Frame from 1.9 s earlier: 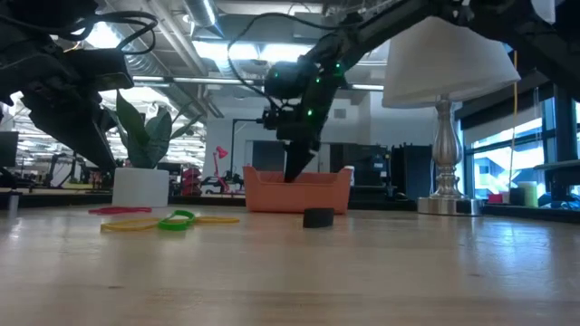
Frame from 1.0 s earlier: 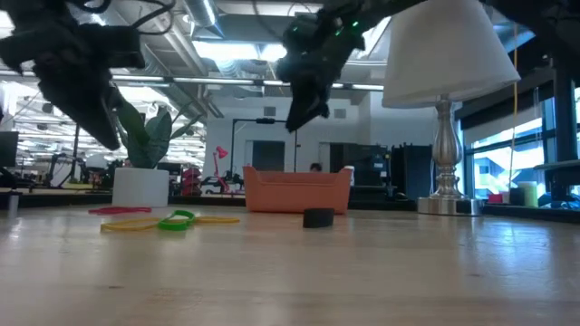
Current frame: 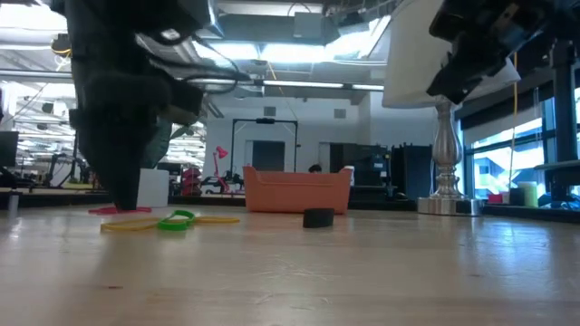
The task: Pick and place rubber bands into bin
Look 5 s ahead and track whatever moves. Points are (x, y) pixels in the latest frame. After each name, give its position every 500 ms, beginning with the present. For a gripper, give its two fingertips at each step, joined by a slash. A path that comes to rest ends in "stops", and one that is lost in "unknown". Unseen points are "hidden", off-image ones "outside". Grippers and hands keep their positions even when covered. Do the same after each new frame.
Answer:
yellow rubber band: (169, 223) (172, 212) (175, 201) (186, 115) (239, 102) (283, 143) (293, 176) (291, 183) stops
robot's left gripper: (125, 208)/(128, 207) (118, 232)/(119, 232) (137, 154)/(137, 154) (182, 64)/(182, 64) (249, 57)/(249, 57) (296, 104)/(296, 104) (299, 183)/(299, 183) (299, 163)/(304, 163) (295, 133)/(298, 131) (234, 117)/(234, 117) (160, 128)/(160, 128)
robot's right gripper: (429, 92)/(429, 92) (433, 92)/(433, 92) (435, 93)/(434, 94) (449, 127)/(449, 128) (445, 126)/(445, 126) (426, 104)/(426, 105) (407, 93)/(407, 93) (406, 94)/(406, 95) (407, 96)/(407, 96) (399, 79)/(399, 79) (332, 75)/(332, 75)

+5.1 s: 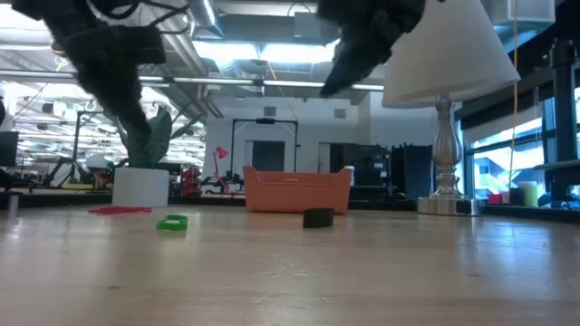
wide black rubber band: (318, 217) (318, 217) (323, 216) (312, 165) (301, 133) (304, 167) (305, 175) (308, 180) stops
robot's left gripper: (151, 133)/(150, 133) (122, 151)/(122, 151) (127, 146)/(127, 146) (124, 145)/(124, 145) (130, 142)/(130, 142) (131, 142)/(131, 142) (131, 142)/(131, 142) (137, 137)/(137, 137) (140, 137)/(140, 137) (140, 131)/(140, 131) (124, 171)/(125, 171)
robot's right gripper: (324, 93)/(324, 93) (328, 182)/(318, 181) (330, 234)/(322, 230) (309, 165)/(308, 165) (297, 132)/(297, 132) (308, 184)/(308, 184) (310, 183)/(316, 182) (311, 180)/(320, 179) (303, 149)/(308, 149) (331, 83)/(331, 83) (435, 100)/(435, 101)

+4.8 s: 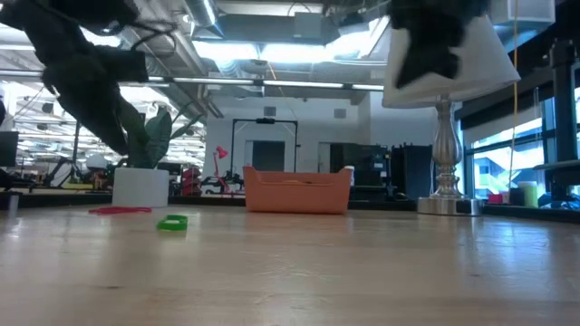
red rubber band: (120, 210) (120, 210) (121, 210) (184, 149) (250, 125) (276, 158) hidden hidden hidden hidden hidden
robot's left gripper: (125, 154)/(123, 152) (110, 201)/(119, 203) (125, 213)/(128, 214) (186, 143)/(186, 143) (267, 100)/(267, 100) (278, 176)/(278, 176) (277, 181)/(283, 182) (279, 146)/(289, 146) (282, 94)/(284, 93) (283, 86)/(283, 86) (284, 86)/(284, 86)
robot's right gripper: (392, 86)/(392, 86) (465, 107)/(465, 107) (484, 99)/(483, 100) (493, 122)/(492, 123) (500, 146)/(500, 147) (500, 146)/(499, 147) (487, 142)/(486, 143) (485, 139)/(484, 140) (481, 136)/(480, 137) (453, 99)/(453, 100) (454, 86)/(454, 86)

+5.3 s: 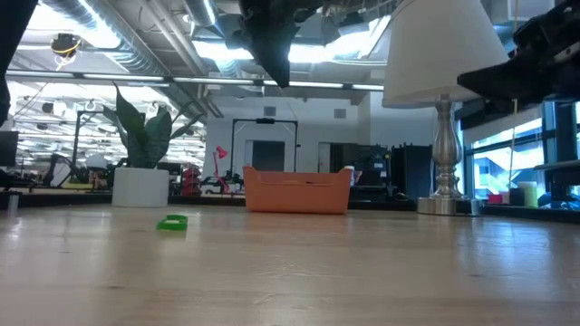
green rubber band: (172, 223) (172, 223) (172, 223) (172, 223) (172, 223) (198, 204) (251, 153) (300, 144) hidden hidden hidden
robot's left gripper: (285, 86)/(285, 86) (285, 85)/(285, 85) (241, 126)/(257, 127) (185, 189)/(213, 203) (159, 221)/(180, 236) (184, 229)/(184, 229) (238, 126)/(238, 126) (300, 134)/(300, 134) (299, 187)/(301, 188) (299, 137)/(307, 137) (305, 98)/(316, 94)

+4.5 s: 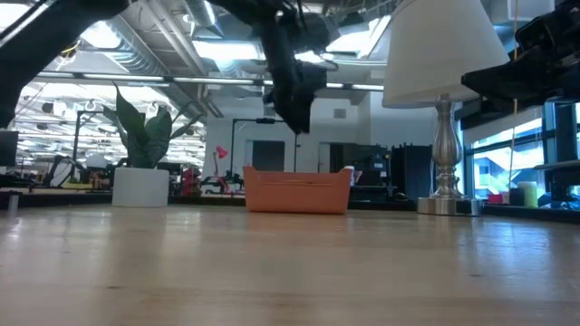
robot's left gripper: (299, 137)/(307, 137) (305, 98)/(316, 94) (321, 85)/(332, 78) (316, 96)/(319, 93) (271, 128)/(267, 122) (197, 81)/(187, 71) (162, 49)/(150, 38) (150, 49)/(137, 38) (154, 61)/(143, 53) (153, 77)/(142, 68) (153, 77)/(142, 68)

